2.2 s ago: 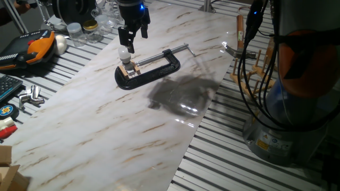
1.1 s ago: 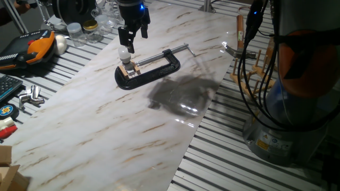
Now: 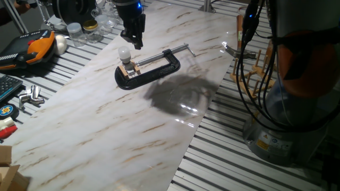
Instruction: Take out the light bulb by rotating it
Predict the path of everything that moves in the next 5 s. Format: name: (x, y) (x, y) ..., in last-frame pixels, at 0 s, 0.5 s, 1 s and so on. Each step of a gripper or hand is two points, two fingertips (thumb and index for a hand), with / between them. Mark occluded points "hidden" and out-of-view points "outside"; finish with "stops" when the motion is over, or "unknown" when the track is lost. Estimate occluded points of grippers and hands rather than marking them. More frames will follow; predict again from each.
human hand: (29, 5)/(32, 4) (28, 5)/(32, 4) (28, 5)/(31, 4) (26, 5)/(29, 4) (23, 4)/(26, 3) (22, 4)/(25, 3) (22, 4)/(25, 3) (23, 3)/(26, 2) stops
gripper: (138, 48)/(140, 45) (139, 47)/(139, 47) (137, 49)/(137, 49) (134, 46)/(134, 46) (129, 43)/(129, 43) (125, 42)/(125, 42) stops

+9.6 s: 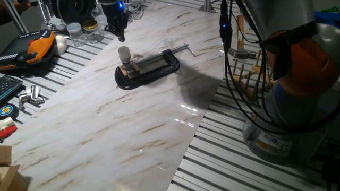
gripper: (121, 40)/(121, 40) (121, 40)/(121, 40) (121, 44)/(121, 44) (121, 44)/(121, 44) (121, 44)/(121, 44) (121, 44)/(121, 44) (121, 44)/(121, 44) (119, 46)/(124, 42) (115, 47)/(127, 39) stops

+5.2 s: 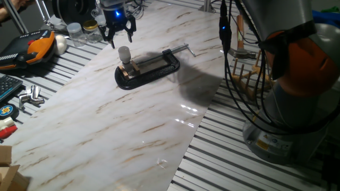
gripper: (113, 46)/(129, 41) (113, 45)/(129, 42) (113, 45)/(129, 43) (113, 43)/(129, 44) (113, 42)/(128, 44) (113, 41)/(128, 44) (114, 41)/(127, 45) (117, 41)/(125, 46) (118, 41)/(124, 46) stops

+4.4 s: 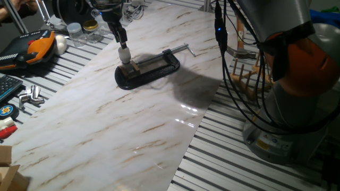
gripper: (119, 41)/(123, 47) (120, 41)/(123, 47) (121, 39)/(121, 48) (122, 39)/(120, 48) (123, 39)/(119, 48) (123, 39)/(119, 48) (124, 40)/(120, 50) (126, 44)/(122, 54) (126, 47)/(122, 56) stops

